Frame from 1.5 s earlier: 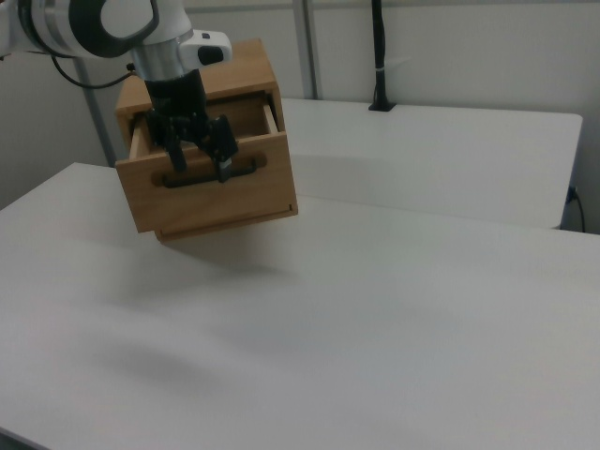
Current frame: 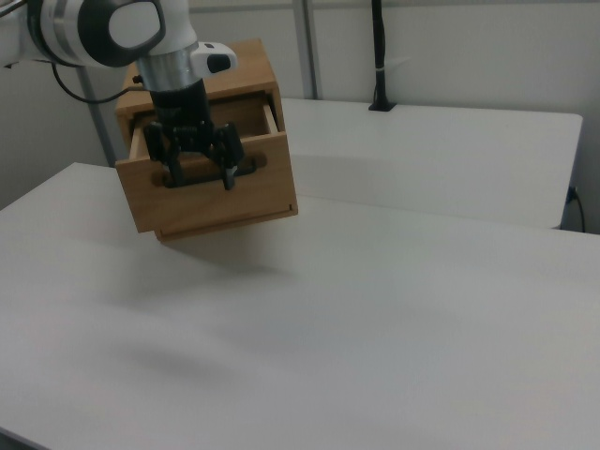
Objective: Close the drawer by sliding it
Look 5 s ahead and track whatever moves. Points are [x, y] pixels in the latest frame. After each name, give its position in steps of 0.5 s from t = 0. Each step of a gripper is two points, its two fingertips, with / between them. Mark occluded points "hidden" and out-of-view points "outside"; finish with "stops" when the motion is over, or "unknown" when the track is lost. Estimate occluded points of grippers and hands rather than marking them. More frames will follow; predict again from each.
wooden drawer with black handle: [206, 164] [206, 164] [206, 161] [206, 157] [205, 148] [204, 140] [203, 133] stops
gripper: [230, 187]/[183, 183] [227, 201]/[210, 201] [216, 199]/[212, 199] [224, 183]/[220, 184] [226, 166]/[225, 166] [217, 154]/[214, 154] [213, 141]/[211, 141] [215, 138]/[212, 138] [229, 149]/[224, 149] [230, 155]/[206, 154] [210, 166]/[171, 159]

